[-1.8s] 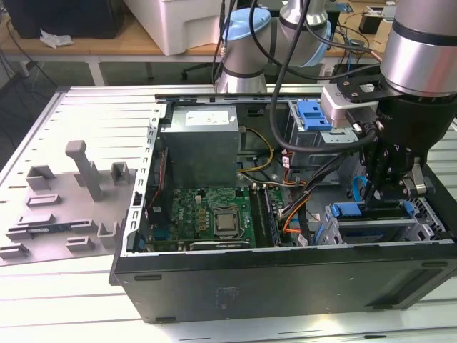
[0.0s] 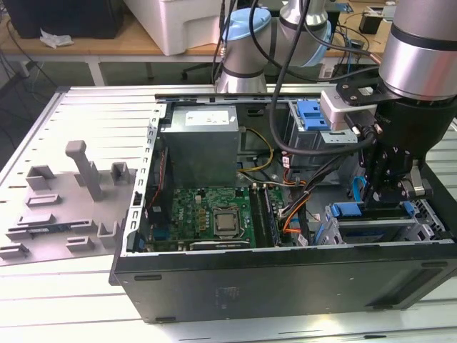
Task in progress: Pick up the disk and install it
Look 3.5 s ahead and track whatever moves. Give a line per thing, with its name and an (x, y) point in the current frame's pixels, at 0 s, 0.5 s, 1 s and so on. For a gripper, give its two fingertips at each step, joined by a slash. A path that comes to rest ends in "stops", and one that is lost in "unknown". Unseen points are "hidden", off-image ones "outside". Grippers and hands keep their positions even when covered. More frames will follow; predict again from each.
gripper: (372, 199)/(374, 202) (372, 198)/(374, 202) (368, 192)/(378, 209) (367, 189)/(380, 210) (368, 187)/(381, 208) (368, 181)/(380, 201) (370, 184)/(375, 193) (372, 187)/(372, 187)

